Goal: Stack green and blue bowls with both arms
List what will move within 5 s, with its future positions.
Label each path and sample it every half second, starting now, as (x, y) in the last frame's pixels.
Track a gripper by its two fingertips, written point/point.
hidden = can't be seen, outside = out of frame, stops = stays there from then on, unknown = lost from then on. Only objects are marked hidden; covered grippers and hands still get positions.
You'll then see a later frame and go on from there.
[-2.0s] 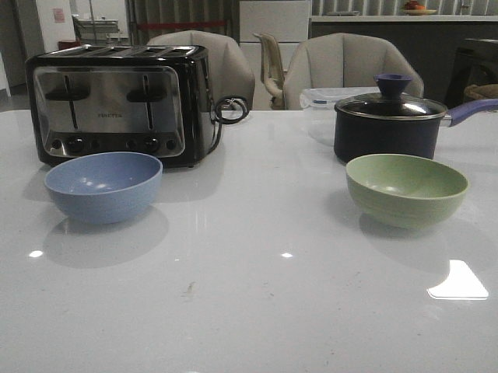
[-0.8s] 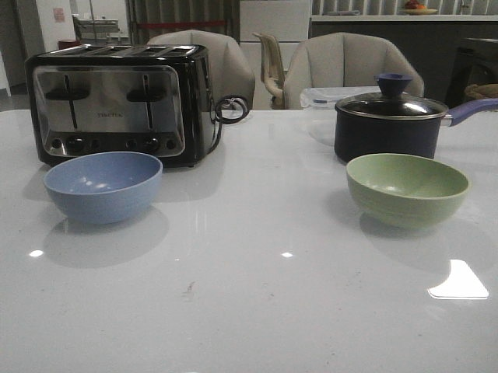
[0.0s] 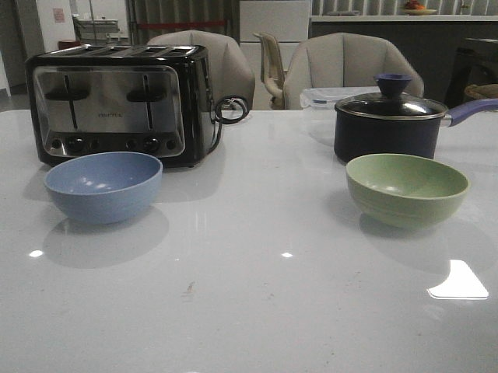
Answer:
green bowl: (407, 190) (407, 190) (407, 190) (407, 190) (406, 190) (400, 183) (373, 141) (279, 163) (246, 230) (244, 235) (244, 235)
robot's right gripper: outside outside outside outside (444, 172)/outside (448, 191)/(467, 194) (428, 152)/(444, 153) (310, 150)/(326, 149) (289, 215)/(303, 213) (275, 209)/(311, 204) (354, 68)/(399, 62)

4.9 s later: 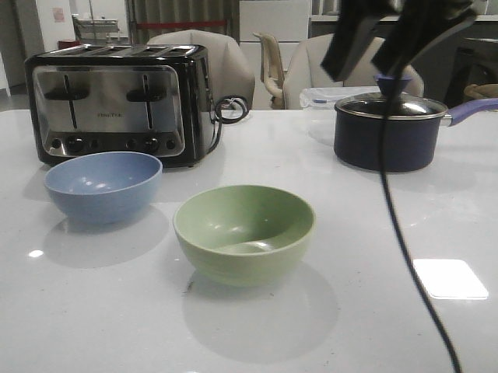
blue bowl: (103, 187) (103, 187) (103, 187) (103, 187) (103, 187) (103, 187) (103, 187) (131, 179) (177, 165) (224, 151) (236, 166)
robot's left gripper: outside outside outside outside outside/(16, 126) (25, 170)/(73, 173) (46, 186)/(73, 188) (58, 197)/(69, 198) (49, 152)/(59, 153) (160, 121)/(169, 122) (216, 182)/(226, 185)
robot's right gripper: (328, 81)/(371, 76) outside outside stops

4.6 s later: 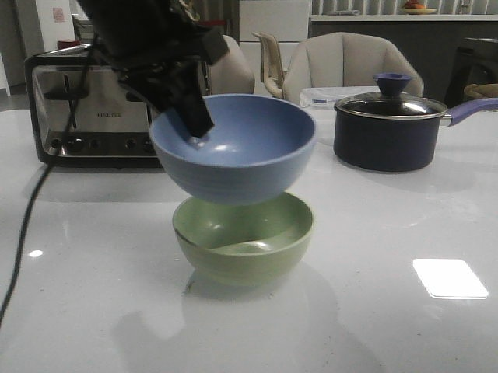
blue bowl: (233, 148) (237, 171) (240, 193) (243, 211) stops
robot's left gripper: (188, 138)/(198, 140) (214, 185)/(229, 189) (202, 140)/(242, 149) outside outside outside outside outside outside outside outside

